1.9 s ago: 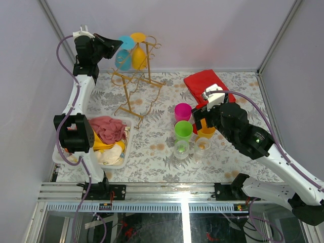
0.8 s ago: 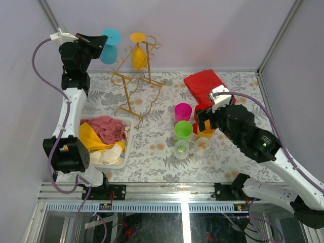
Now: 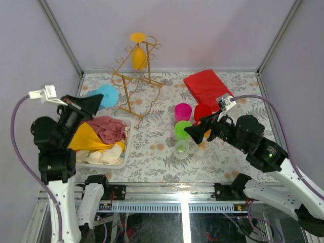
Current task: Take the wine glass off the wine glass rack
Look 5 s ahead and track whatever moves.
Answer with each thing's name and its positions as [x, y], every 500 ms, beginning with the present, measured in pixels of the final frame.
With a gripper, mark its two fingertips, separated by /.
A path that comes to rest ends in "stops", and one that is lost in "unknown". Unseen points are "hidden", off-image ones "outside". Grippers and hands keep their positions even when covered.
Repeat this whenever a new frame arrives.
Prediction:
blue wine glass: [100, 98] [119, 120] [131, 133] [133, 132] [142, 124] [152, 119] [151, 125] [153, 135] [155, 138] [165, 140] [171, 153]
robot's left gripper: [103, 93]/[103, 93] [127, 127]/[127, 127] [129, 133]/[129, 133] [130, 135]/[130, 135] [132, 127]/[134, 127] [150, 133]/[151, 134] [151, 140]/[151, 140] [146, 160]/[146, 160] [145, 165]/[145, 165] [148, 155]/[145, 168] [130, 134]/[135, 151]
robot's right gripper: [185, 128]/[198, 119] [167, 140]/[172, 134] [149, 142]/[154, 136] [136, 138]/[137, 137] [148, 130]/[148, 130] [153, 129]/[153, 129] [155, 134]/[160, 128] [171, 115]/[180, 110] [164, 125]/[165, 121] [173, 134]/[173, 134] [180, 141]/[180, 141]

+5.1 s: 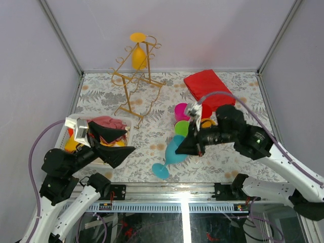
blue wine glass: [172, 155] [175, 167] [160, 159] [157, 157] [154, 154] stops
robot's left gripper: [128, 131]/[135, 147] [118, 125]/[129, 132] [102, 126]/[113, 126] [98, 127]/[110, 125] [109, 111]/[124, 109] [121, 71]/[139, 66] [117, 40]/[131, 32] [122, 43]/[132, 35] [126, 37]/[133, 31] [128, 37]/[132, 33] [131, 36]/[132, 35]
robot's right gripper: [175, 151]/[175, 151] [174, 170]/[174, 170] [157, 166]/[157, 166] [150, 164]/[151, 163] [147, 162]/[154, 146] [168, 136]/[185, 116] [176, 114]/[194, 100] [188, 103]/[206, 96] stops

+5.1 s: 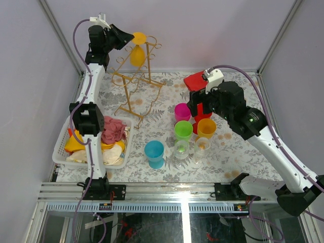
yellow wine glass: [138, 51] [134, 45] [132, 43] [131, 44] [130, 44] [120, 43] [109, 57] [111, 77] [127, 106] [140, 117] [150, 118]
robot's left gripper: [132, 36]/[132, 35] [129, 30]/[129, 30] [127, 29]/[127, 29] [125, 28]/[125, 28] [123, 30]/[123, 30] [115, 30]/[115, 30] [106, 44]/[106, 44] [108, 75]/[108, 75] [124, 103]/[124, 103] [139, 113]/[139, 113] [146, 116]/[147, 117]
robot's right gripper: [188, 104]/[206, 96] [188, 103]/[207, 95] [190, 103]/[209, 95] [191, 103]/[209, 95] [191, 103]/[209, 95] [190, 103]/[209, 95] [185, 107]/[202, 99] [173, 108]/[183, 101] [161, 113]/[166, 109] [146, 119]/[149, 116] [148, 117]/[148, 117]

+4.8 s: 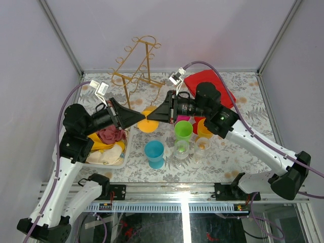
yellow wine glass: [149, 119] [152, 116] [147, 119] [145, 123] [147, 128] [153, 123] [159, 117] [162, 117] [161, 124] [160, 128] [159, 130]
robot's left gripper: [146, 115]/[146, 115] [148, 120]/[149, 122] [149, 128]/[149, 128] [143, 148]/[143, 148] [139, 155]/[139, 155] [140, 155]/[140, 157] [129, 123]/[137, 144] [127, 117]/[138, 129] [121, 115]/[134, 126] [120, 115]/[133, 124] [112, 112]/[127, 116]
robot's right gripper: [147, 117]/[147, 117] [149, 115]/[149, 115] [152, 115]/[157, 109] [163, 102]/[169, 101] [160, 106]/[158, 105] [157, 115]/[157, 115] [161, 108]/[161, 108] [157, 111]/[157, 111] [153, 121]/[153, 121] [151, 128]/[153, 126] [153, 117]/[165, 108]

